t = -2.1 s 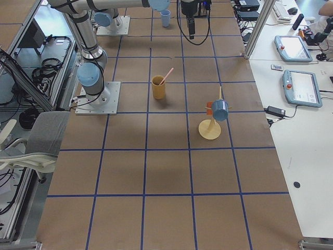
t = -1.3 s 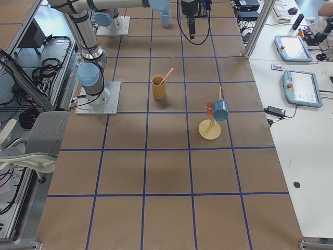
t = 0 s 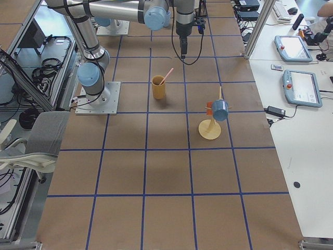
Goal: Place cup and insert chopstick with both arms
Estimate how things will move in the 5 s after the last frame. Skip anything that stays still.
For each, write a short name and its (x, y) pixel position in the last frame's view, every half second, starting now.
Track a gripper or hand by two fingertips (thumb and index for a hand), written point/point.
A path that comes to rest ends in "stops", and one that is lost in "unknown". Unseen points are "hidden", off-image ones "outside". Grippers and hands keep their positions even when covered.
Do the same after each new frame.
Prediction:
robot's right gripper: (182, 48)/(183, 58) (181, 48)/(182, 59) (179, 58)/(179, 69) (173, 66)/(173, 76) (172, 66)/(172, 77) (170, 67)/(171, 78) (169, 70)/(169, 77) (168, 72)/(168, 76) stops

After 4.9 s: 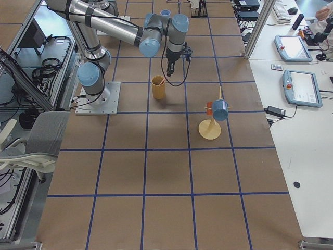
pink chopstick: (163, 81) (163, 81) (163, 80) (163, 77) (165, 71) (166, 62) (167, 53) (169, 49) (169, 48) stops
light blue cup: (165, 18) (165, 18) (165, 18) (165, 18) (165, 18) (165, 18) (165, 18) (167, 20) (169, 23) (171, 26) (178, 33)
robot's left gripper: outside outside outside outside outside/(163, 2) (162, 9)/(161, 16) (162, 14)/(161, 20) (162, 17)/(161, 20) (164, 17)/(164, 17) (170, 20)/(171, 21) (179, 30)/(179, 30)
robot's right gripper: (169, 72)/(169, 76) (169, 73)/(169, 75) (171, 72)/(171, 73) (172, 70)/(172, 71) (174, 61)/(174, 62) (175, 50)/(175, 51) (176, 40)/(176, 41) (178, 34)/(178, 34) stops

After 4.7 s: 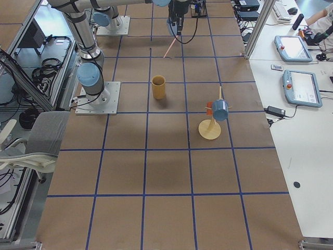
pink chopstick: (171, 47) (171, 47) (171, 47) (172, 46) (179, 44) (186, 40) (190, 35) (196, 32) (197, 35) (197, 41) (198, 48)
light blue cup: (172, 27) (183, 39) (191, 49) (193, 52) stops
human hand: outside outside outside outside outside outside outside outside (309, 17)/(305, 15) (301, 15)/(296, 13) (295, 14)/(289, 11)
robot's left gripper: (173, 25)/(173, 25) (186, 35)/(186, 36) (193, 48)/(193, 48) (195, 46)/(197, 49) (198, 28)/(200, 34) (178, 1)/(177, 7) outside outside outside stops
robot's right gripper: (179, 34)/(179, 35) (179, 34)/(179, 35) (179, 34)/(179, 35) (179, 34)/(179, 35) (184, 32)/(184, 33) (192, 28)/(192, 29) (195, 21)/(195, 22) (200, 19)/(201, 20) (200, 23)/(200, 24) (200, 26)/(200, 28) (200, 25)/(200, 30)

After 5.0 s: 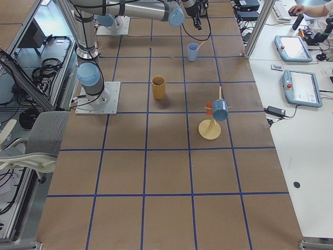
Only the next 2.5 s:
human hand: (295, 14)/(289, 11) (291, 10)/(284, 9) (287, 8)/(280, 7) (286, 10)/(277, 8) (289, 11)/(282, 10) (292, 13)/(286, 11)
robot's right gripper: (200, 25)/(201, 30) (202, 16)/(203, 26) (197, 23)/(198, 33) (185, 24)/(187, 34) (182, 28)/(185, 38) (182, 28)/(185, 38)

